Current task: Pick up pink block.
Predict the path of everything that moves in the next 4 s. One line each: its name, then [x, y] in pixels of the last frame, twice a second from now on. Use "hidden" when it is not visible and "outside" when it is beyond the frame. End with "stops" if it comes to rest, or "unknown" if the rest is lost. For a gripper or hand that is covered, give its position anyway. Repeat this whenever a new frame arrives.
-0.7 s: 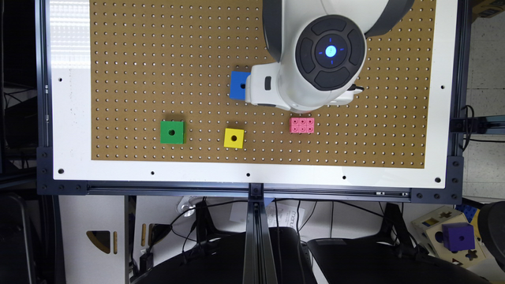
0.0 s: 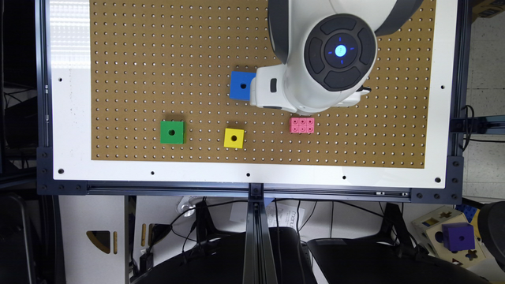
gripper: [294, 104] [295, 112] [299, 120] [303, 124] [304, 127] [303, 127] [303, 127] [306, 127] [309, 126]

